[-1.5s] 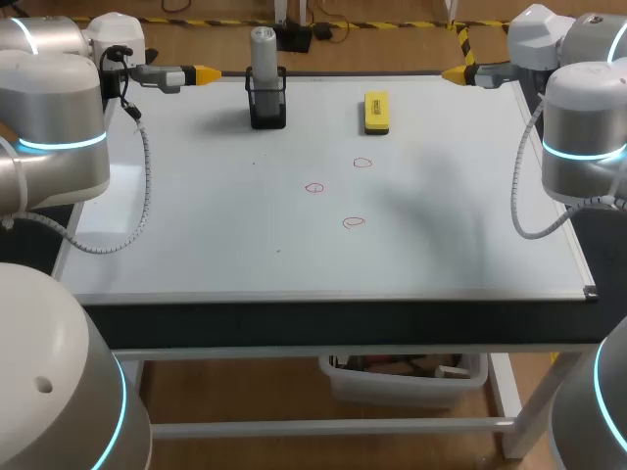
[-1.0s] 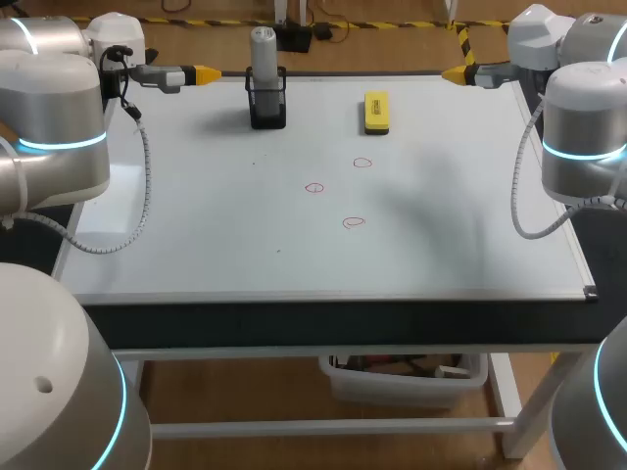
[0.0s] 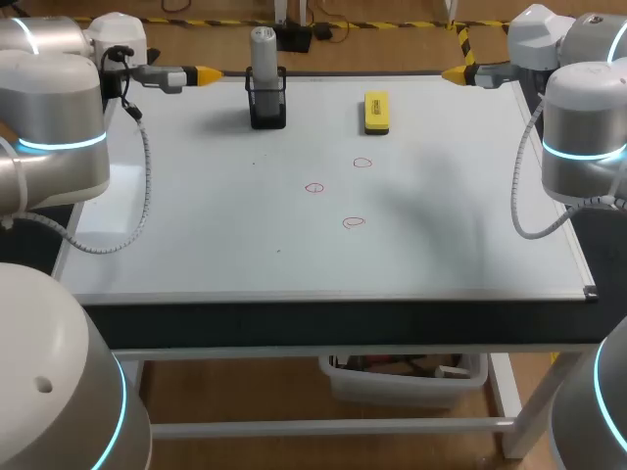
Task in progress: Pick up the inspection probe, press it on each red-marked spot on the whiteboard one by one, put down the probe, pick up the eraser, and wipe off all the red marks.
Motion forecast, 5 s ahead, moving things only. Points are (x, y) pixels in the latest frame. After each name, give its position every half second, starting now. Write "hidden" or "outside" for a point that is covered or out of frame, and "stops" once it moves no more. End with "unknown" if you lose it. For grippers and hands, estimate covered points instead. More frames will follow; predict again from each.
gray cylindrical inspection probe: (265, 72) (265, 72) (265, 72) (265, 72) (265, 72) (265, 72) (265, 72) (265, 72) (265, 72) (262, 67) (260, 53)
robot's left gripper: (188, 62) (194, 62) (218, 52) (243, 50) (265, 49) (279, 50) (279, 50) (278, 51) (276, 51) (272, 43) (272, 27)

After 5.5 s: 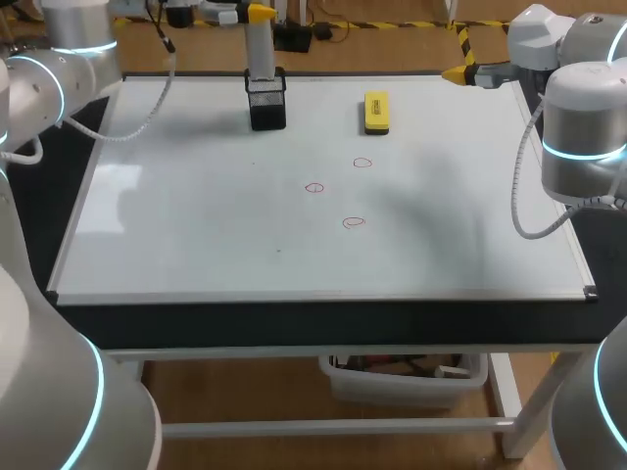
gray cylindrical inspection probe: (259, 32) (235, 24) (207, 21) (161, 40) (136, 54) (132, 61) stops
robot's left gripper: (270, 1) outside outside (167, 14) (143, 27) (139, 31) stops
robot's right gripper: (475, 52) (475, 52) (475, 52) (475, 52) (475, 52) (475, 53) (443, 62) (403, 49) (389, 68) (388, 66) (384, 80)

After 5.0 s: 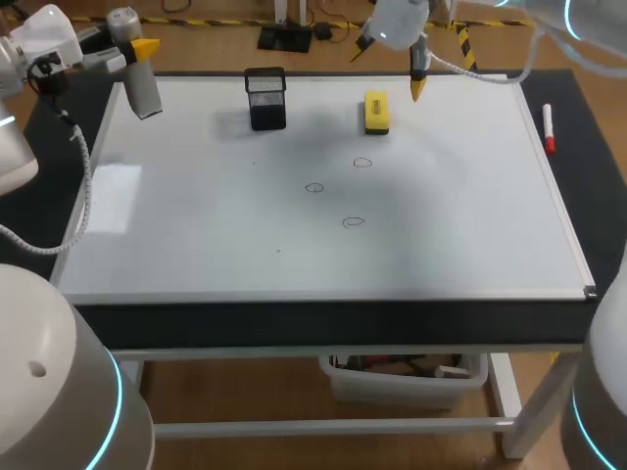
yellow whiteboard eraser: (376, 113) (376, 113) (376, 113) (376, 113) (376, 113) (377, 113) (394, 110) (415, 107) (443, 114) (470, 127) (491, 139)
robot's right gripper: (384, 80) (383, 91) (385, 103) (380, 108) (378, 109) (378, 111) (387, 109) (416, 104) (450, 111) (475, 125) (497, 137)

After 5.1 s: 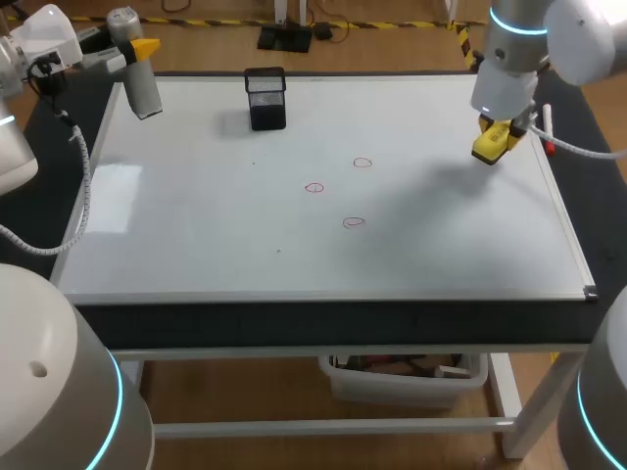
gray cylindrical inspection probe: (136, 64) (136, 64) (136, 64) (171, 79) (223, 114) (269, 135) (297, 140) (311, 143) stops
robot's left gripper: (140, 32) (140, 32) (140, 32) (178, 49) (236, 90) (286, 110) (316, 117) (328, 120) (325, 120) stops

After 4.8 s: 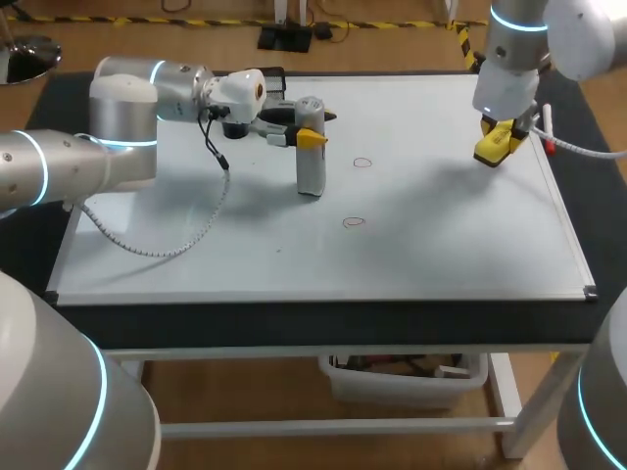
gray cylindrical inspection probe: (311, 146) (311, 146) (283, 124) (236, 104) (174, 91) (142, 89) (129, 89) stops
yellow whiteboard eraser: (497, 143) (497, 143) (497, 143) (497, 143) (497, 143) (493, 143) (463, 143) (396, 146) (339, 155) (310, 171) (303, 184)
robot's left gripper: (324, 125) (324, 125) (314, 106) (247, 79) (178, 62) (136, 58) stops
robot's right gripper: (502, 141) (502, 141) (502, 141) (502, 141) (502, 141) (502, 141) (471, 140) (397, 142) (340, 151) (309, 167) (302, 180)

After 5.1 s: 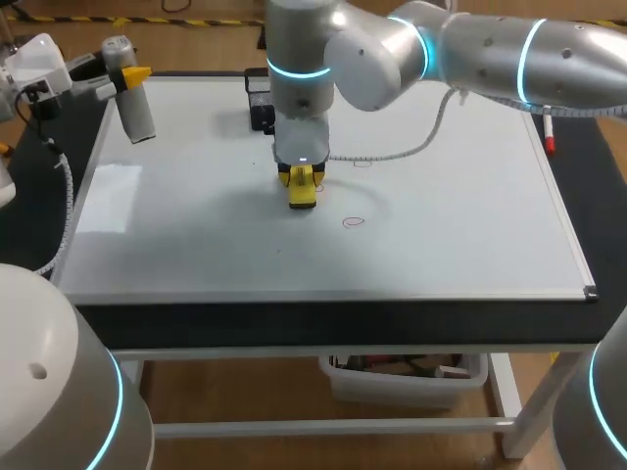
gray cylindrical inspection probe: (129, 89) (129, 89) (129, 89) (129, 89) (129, 89) (129, 89) (129, 89) (129, 89) (129, 89) (161, 97) (193, 106)
yellow whiteboard eraser: (302, 186) (310, 188) (317, 189) (332, 179) (352, 162) (397, 155) (457, 157) (494, 164) stops
robot's left gripper: (134, 60) (134, 60) (134, 60) (134, 60) (134, 60) (134, 60) (134, 60) (134, 60) (134, 60) (152, 65) (201, 77)
robot's right gripper: (303, 181) (305, 184) (316, 187) (332, 186) (346, 159) (400, 145) (463, 154) (499, 161) stops

